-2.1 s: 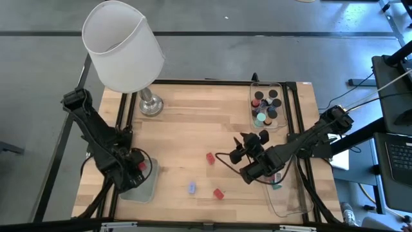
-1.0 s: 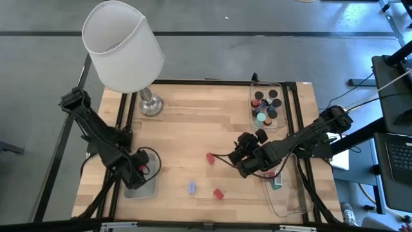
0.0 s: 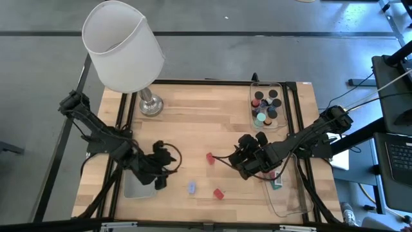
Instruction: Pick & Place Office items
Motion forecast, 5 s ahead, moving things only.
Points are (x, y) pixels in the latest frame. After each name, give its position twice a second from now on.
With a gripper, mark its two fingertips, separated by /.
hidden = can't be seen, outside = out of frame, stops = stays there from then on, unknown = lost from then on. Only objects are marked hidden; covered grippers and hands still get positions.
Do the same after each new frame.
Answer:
light blue sharpener: (192, 188) (192, 188) (192, 188) (192, 188) (192, 188) (192, 188) (192, 188) (192, 188) (192, 188) (192, 184) (179, 167)
robot's left gripper: (176, 161)/(177, 170) (186, 162)/(191, 170) (191, 174)/(196, 181) (194, 190)/(192, 201) (193, 196)/(185, 203) (195, 184)/(185, 188) (195, 184)/(186, 186) (196, 184)/(186, 184) (196, 186)/(188, 186) (194, 184)/(190, 185) (182, 161)/(180, 166)
robot's right gripper: (235, 145)/(240, 141) (235, 146)/(240, 141) (234, 149)/(240, 144) (235, 155)/(240, 150) stops

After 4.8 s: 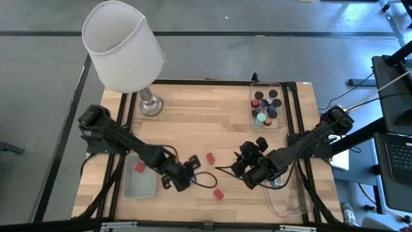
light blue sharpener: (192, 179) (165, 155) (151, 172) hidden hidden hidden hidden hidden hidden hidden hidden
robot's left gripper: (194, 175)/(190, 178) (162, 151)/(162, 157) (148, 163)/(150, 168) (140, 166)/(143, 171) (142, 165)/(145, 169) (140, 167)/(144, 171) (139, 165)/(143, 169) (132, 161)/(138, 168) (154, 155)/(159, 163) (182, 162)/(183, 171) (195, 167)/(195, 177)
robot's right gripper: (235, 152)/(240, 147) (235, 152)/(240, 147) (234, 151)/(240, 146) (234, 150)/(239, 145) (234, 150)/(239, 145) (234, 149)/(239, 144) (234, 150)/(239, 144) (234, 150)/(239, 144) (230, 150)/(235, 145) (226, 153)/(234, 145) (225, 157)/(234, 149)

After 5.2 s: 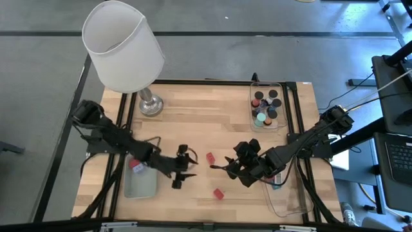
red sharpener: (210, 159) (210, 159) (210, 159) (210, 159) (210, 159) (208, 160) (208, 159) (192, 162) (169, 166) (159, 168) (149, 170)
robot's left gripper: (198, 165)/(197, 175) (201, 152)/(199, 161) (204, 149)/(200, 157) (213, 154)/(208, 162) (214, 158)/(209, 165) (212, 158)/(207, 165) (210, 159)/(208, 163) (201, 158)/(200, 163) (168, 165)/(169, 170) (147, 170)/(149, 174) (146, 171)/(147, 176)
robot's right gripper: (225, 157)/(234, 149) (225, 155)/(233, 146) (224, 149)/(232, 141) stops

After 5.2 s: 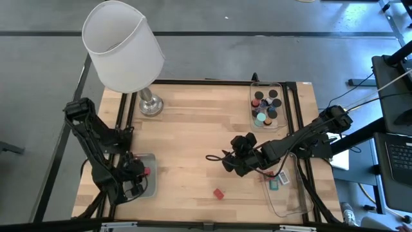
robot's left gripper: (146, 169)/(147, 174) (143, 170)/(145, 177) (146, 164)/(148, 172) (163, 154)/(164, 163) (167, 151)/(169, 159) stops
robot's right gripper: (222, 150)/(231, 142) (222, 150)/(231, 142) (221, 151)/(229, 143) (215, 173)/(220, 162) (222, 194)/(224, 181) (216, 212)/(217, 197) (214, 207)/(217, 193) (215, 202)/(220, 190) stops

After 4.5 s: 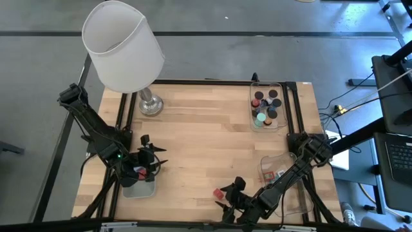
red sharpener: (219, 194) (219, 194) (219, 194) (213, 188) (197, 174) (189, 155) stops
robot's left gripper: (167, 151)/(168, 160) (166, 150)/(167, 159) (166, 150)/(167, 159) (166, 149)/(168, 158) (166, 144)/(168, 153) (166, 143)/(168, 151) (166, 142)/(169, 150) (166, 140)/(169, 149) (174, 144)/(177, 155) (188, 150)/(187, 162) (189, 149)/(188, 160)
robot's right gripper: (215, 201)/(220, 189) (215, 200)/(220, 188) (216, 198)/(220, 189) (217, 195)/(219, 190) (198, 181)/(200, 176) (187, 156)/(188, 150) (188, 158)/(189, 152) (187, 159)/(189, 150) (195, 150)/(199, 138) (218, 145)/(222, 134) (233, 145)/(238, 135)

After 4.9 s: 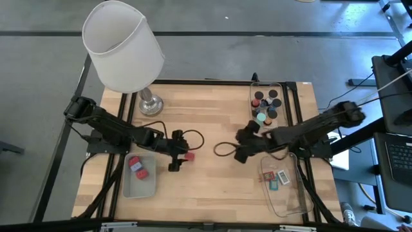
red sharpener: (190, 156) (190, 156) (190, 156) (189, 156) (188, 156) (164, 176) (150, 180) (142, 179) stops
robot's left gripper: (189, 148)/(189, 159) (190, 149)/(189, 160) (191, 150)/(190, 161) (191, 153)/(190, 159) (191, 152)/(191, 157) (168, 171)/(168, 176) (145, 177)/(146, 181) (143, 178)/(143, 183) (143, 177)/(143, 184) (145, 182)/(144, 190) (154, 184)/(152, 193)
robot's right gripper: (231, 144)/(236, 134) (240, 144)/(244, 134) (246, 141)/(249, 131) (246, 142)/(249, 132) (246, 145)/(248, 135) stops

